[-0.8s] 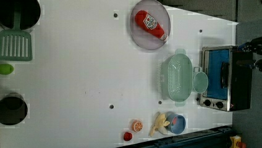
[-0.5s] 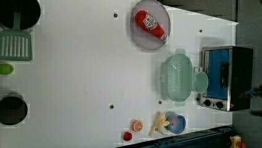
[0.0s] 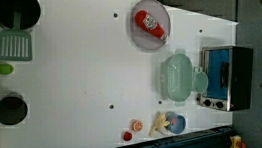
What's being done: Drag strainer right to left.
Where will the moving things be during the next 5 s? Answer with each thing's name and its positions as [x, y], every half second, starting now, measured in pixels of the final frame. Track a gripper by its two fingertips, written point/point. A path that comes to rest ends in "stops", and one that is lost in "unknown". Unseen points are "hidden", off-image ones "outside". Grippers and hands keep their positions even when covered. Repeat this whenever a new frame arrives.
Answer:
green plastic strainer: [177, 78] [177, 78] [177, 78] [173, 80] [171, 81] [165, 80] [157, 80] [145, 82] [132, 82] [120, 82] [109, 82]
black robot gripper: outside [203, 73]/[212, 92] [179, 73]/[184, 91] [166, 75]/[170, 92] [157, 75]/[159, 93] [153, 73]/[154, 93] [146, 73]/[148, 94] [132, 75]/[133, 95] [117, 74]/[118, 95] [104, 74]/[105, 95] [91, 73]/[92, 95]

